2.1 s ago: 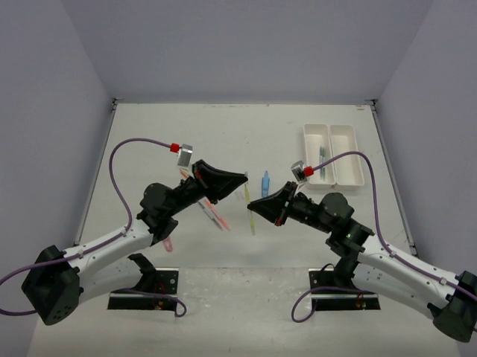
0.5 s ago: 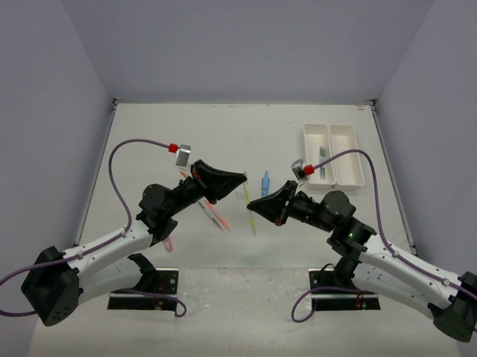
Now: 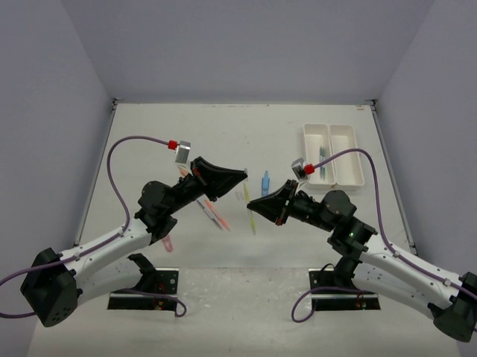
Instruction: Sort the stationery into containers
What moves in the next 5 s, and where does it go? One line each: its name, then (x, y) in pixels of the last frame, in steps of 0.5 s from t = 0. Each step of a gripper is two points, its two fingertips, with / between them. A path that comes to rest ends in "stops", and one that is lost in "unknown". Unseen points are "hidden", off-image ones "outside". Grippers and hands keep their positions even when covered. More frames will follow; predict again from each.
yellow pen: (250, 208) (250, 208) (252, 206) (251, 205) (250, 202) (250, 198) (248, 195) (245, 192) stops
robot's left gripper: (245, 173)/(245, 173) (246, 173)/(246, 173) (246, 173)/(246, 173) (246, 174)/(246, 174) (248, 176)/(248, 176) (248, 175)/(248, 175) (247, 174)/(247, 174) (248, 180)/(249, 181) (247, 182)/(247, 182) (241, 163)/(247, 174) (247, 167)/(247, 168)
robot's right gripper: (248, 204)/(248, 203) (249, 204)/(250, 203) (251, 202)/(251, 201) (251, 201)/(251, 201) (251, 197)/(251, 197) (249, 192)/(249, 192) (249, 191)/(249, 191) (245, 187)/(245, 187) (232, 197)/(233, 196) stops

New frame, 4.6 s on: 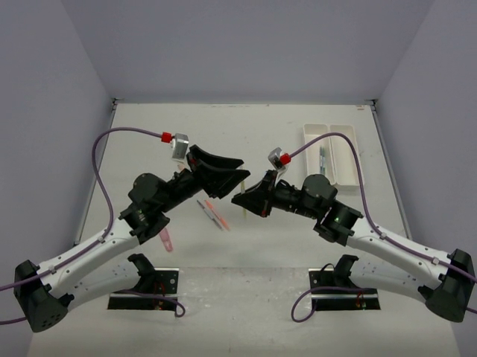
yellow pen: (243, 192) (243, 192) (238, 188) (266, 169) hidden (317, 152) (315, 155) (312, 155) (312, 155) (312, 155) hidden
clear pen cap: (241, 170) hidden hidden (268, 148) hidden hidden (316, 141) (312, 141) (312, 141) (312, 141) hidden
thin orange pen: (217, 215) (217, 215) (217, 215) (217, 215) (217, 215) (217, 215) (217, 215) (217, 215) (219, 213) (225, 208) (291, 164)
robot's left gripper: (242, 161)/(248, 171) (247, 167)/(247, 168) (240, 168)/(240, 168) (221, 143)/(246, 140) (176, 168)/(203, 163) (163, 186)/(192, 186) (141, 188)/(169, 182) (141, 188)/(169, 182) (142, 188)/(170, 182) (144, 188)/(172, 182) (190, 188)/(213, 183)
robot's right gripper: (233, 198)/(233, 197) (233, 198)/(234, 197) (231, 193)/(232, 192) (258, 172)/(259, 172) (319, 152)/(321, 152) (317, 145)/(328, 146) (229, 185)/(233, 183) (215, 206)/(218, 204) (215, 214)/(217, 212) (222, 209)/(222, 209) (294, 160)/(294, 160)

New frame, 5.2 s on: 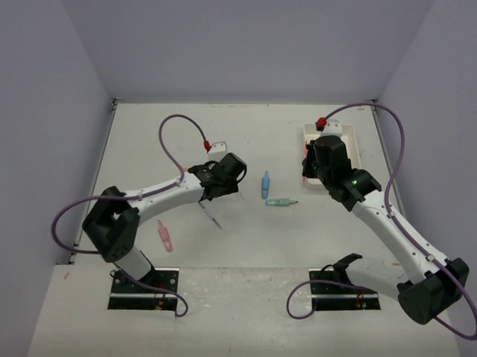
thin orange pen: (305, 164) (299, 176) (299, 175) (298, 175) (297, 176) (294, 177) (275, 195) (247, 213) (241, 211) stops
clear pen cap: (241, 196) (241, 196) hidden hidden hidden hidden hidden (235, 171) (237, 176) stops
robot's left gripper: (217, 187)/(230, 185) (234, 189)/(243, 188) (241, 192)/(247, 191) (240, 193)/(246, 192) (240, 195)/(244, 194) (244, 194)/(244, 194) (253, 170)/(253, 170) (238, 177)/(238, 177) stops
robot's right gripper: (305, 162)/(306, 162) (299, 172)/(300, 172) (300, 172)/(300, 172) (299, 172)/(299, 172) (298, 173)/(298, 173) (297, 173)/(297, 173) (287, 179)/(287, 179) (238, 218)/(239, 218) (241, 208)/(241, 208) stops

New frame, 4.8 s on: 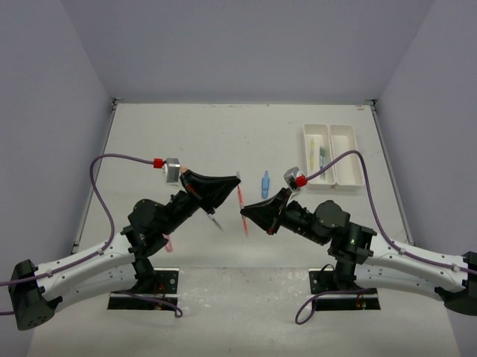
thin orange pen: (242, 210) (243, 210) (244, 210) (246, 208) (246, 206) (246, 202) (243, 193) (240, 185) (237, 188) (235, 190) (233, 193)
clear pen cap: (238, 176) (239, 175) (240, 174) (241, 174) (242, 174) (242, 174) (239, 170) (234, 162) (233, 165) (231, 167) hidden
robot's left gripper: (238, 178)/(238, 178) (241, 178)/(241, 178) (240, 176)/(240, 176) (240, 175)/(240, 175) (241, 176)/(241, 176) (243, 176)/(243, 176) (240, 174)/(240, 174) (236, 175)/(237, 177) (234, 179)/(234, 179) (232, 174)/(236, 182) (228, 159)/(233, 164)
robot's right gripper: (242, 209)/(242, 208) (245, 208)/(245, 207) (243, 209)/(244, 208) (245, 207)/(246, 206) (246, 205)/(246, 205) (246, 202)/(246, 202) (244, 192)/(244, 192) (239, 185)/(240, 185) (233, 188)/(235, 186) (226, 195)/(227, 194) (224, 201)/(225, 200)

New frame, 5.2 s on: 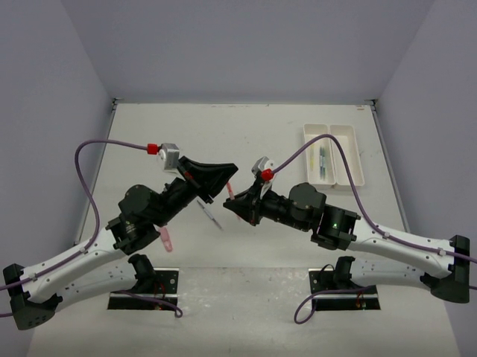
thin orange pen: (233, 195) (231, 192) (229, 189) (229, 188) (284, 163) (316, 153) (316, 160) (314, 164) stops
clear pen cap: hidden hidden hidden hidden (300, 138) hidden (315, 150) stops
robot's left gripper: (235, 164)/(235, 165) (238, 167)/(238, 167) (230, 155)/(230, 155) (227, 158)/(229, 159) (184, 140)/(213, 132) (186, 178)/(215, 179) (180, 187)/(209, 190) (178, 192)/(206, 191) (188, 195)/(216, 192) stops
robot's right gripper: (224, 202)/(225, 201) (227, 199)/(228, 198) (223, 187)/(224, 186) (222, 190)/(223, 189) (284, 163)/(286, 163) (320, 145)/(321, 145) (316, 152)/(326, 153) (288, 156)/(298, 156) (266, 182)/(280, 183) (258, 184)/(269, 184) (260, 185)/(266, 185)

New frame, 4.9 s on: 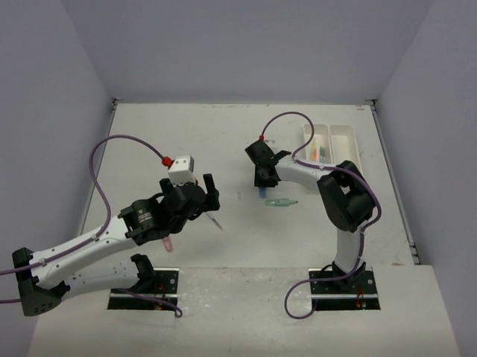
blue highlighter: (262, 184) (255, 188) (252, 190) (253, 189) (251, 189) (247, 179) (248, 177) (251, 184) (250, 183) (255, 192) (270, 217)
robot's left gripper: (188, 194)/(216, 192) (204, 178)/(229, 175) (233, 166)/(248, 166) (246, 169)/(257, 171) (253, 170)/(253, 170) (243, 164)/(244, 164) (246, 163)/(246, 163) (252, 171)/(253, 171) (255, 174)/(255, 174) (229, 151)/(249, 159) (223, 164)/(239, 175)
robot's right gripper: (261, 185)/(266, 185) (246, 184)/(252, 182) (248, 192)/(253, 189) (251, 190)/(256, 187) (251, 189)/(256, 185) (247, 199)/(255, 192) (251, 193)/(259, 187) (248, 191)/(253, 189) (247, 186)/(250, 184) (252, 189)/(253, 188) (261, 207)/(261, 205)

